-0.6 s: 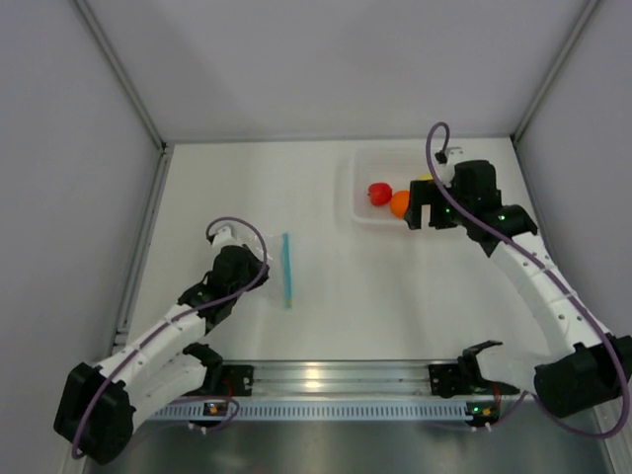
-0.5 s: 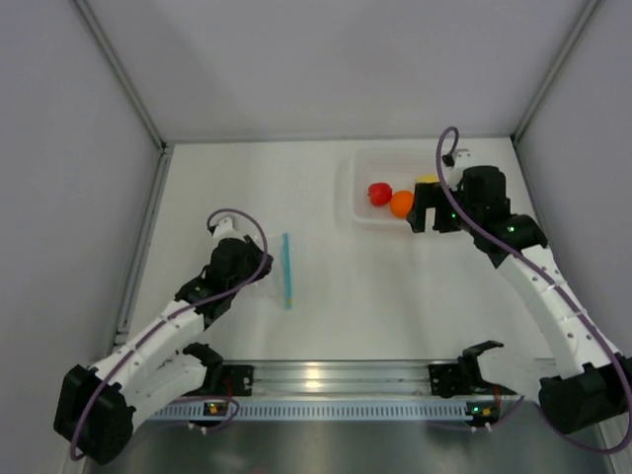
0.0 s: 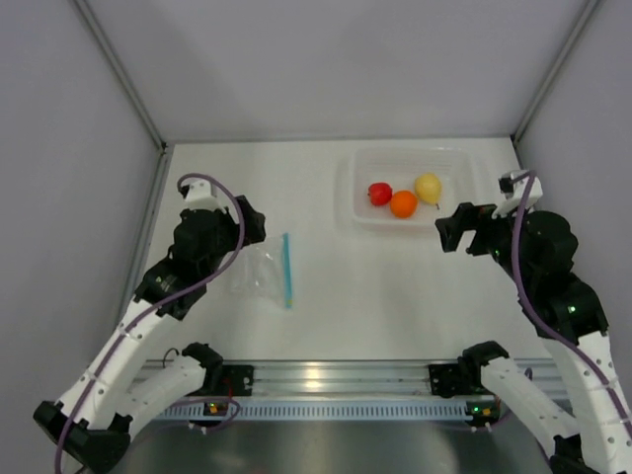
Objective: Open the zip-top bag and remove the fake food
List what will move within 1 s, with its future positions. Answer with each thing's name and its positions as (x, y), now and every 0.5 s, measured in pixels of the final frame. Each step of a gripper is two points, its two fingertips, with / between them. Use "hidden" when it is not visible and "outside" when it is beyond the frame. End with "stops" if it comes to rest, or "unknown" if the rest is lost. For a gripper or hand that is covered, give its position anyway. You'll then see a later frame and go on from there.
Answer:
robot's left gripper: (226, 224)/(261, 215) (167, 238)/(207, 230) (140, 256)/(182, 248)
robot's right gripper: (437, 219)/(477, 215) (471, 245)/(516, 242) (490, 256)/(538, 256)

